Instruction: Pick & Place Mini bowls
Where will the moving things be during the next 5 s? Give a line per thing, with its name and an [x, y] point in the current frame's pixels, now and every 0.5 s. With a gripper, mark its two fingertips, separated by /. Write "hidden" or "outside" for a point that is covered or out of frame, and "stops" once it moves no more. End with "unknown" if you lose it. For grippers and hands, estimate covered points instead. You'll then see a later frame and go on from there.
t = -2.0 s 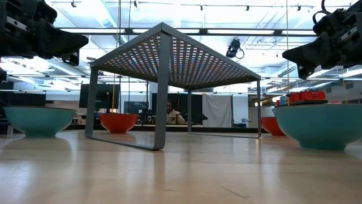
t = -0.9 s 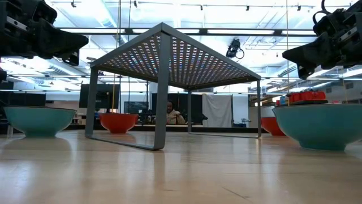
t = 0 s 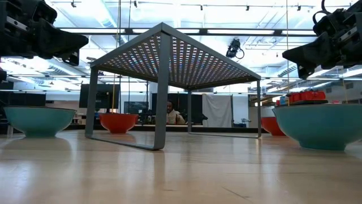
robot's right gripper: [284, 54]/[283, 55] [284, 54]/[283, 55] [284, 54]/[283, 55] [288, 11]/[287, 12] outside outside outside outside outside outside outside

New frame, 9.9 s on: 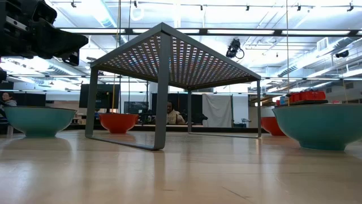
robot's right gripper: outside outside outside outside outside outside outside/[342, 35] outside/[347, 77] outside/[347, 106] outside outside

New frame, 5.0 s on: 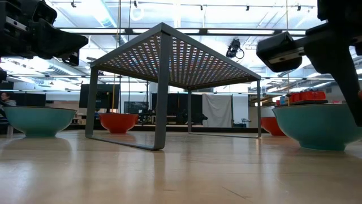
red mini bowl: [361, 96] hidden hidden hidden hidden hidden [166, 3] [155, 13] [158, 25] [163, 32] [164, 34]
robot's right gripper: outside outside outside outside outside outside [176, 6]/[176, 6] [169, 32]/[169, 32] [177, 44]/[177, 44] [181, 48]/[181, 48] [182, 50]/[182, 50]

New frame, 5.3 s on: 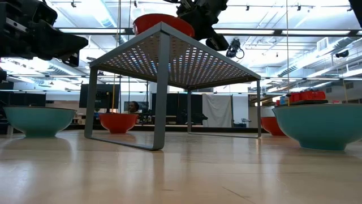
robot's right gripper: [181, 50]/[182, 50] [179, 47]/[184, 52] [180, 35]/[186, 43] [189, 15]/[194, 25] outside/[204, 11] [233, 15]/[234, 27] [273, 46]/[275, 54] [274, 60]/[277, 64] [272, 65]/[276, 69] [278, 65]/[281, 69] [302, 65]/[303, 70]

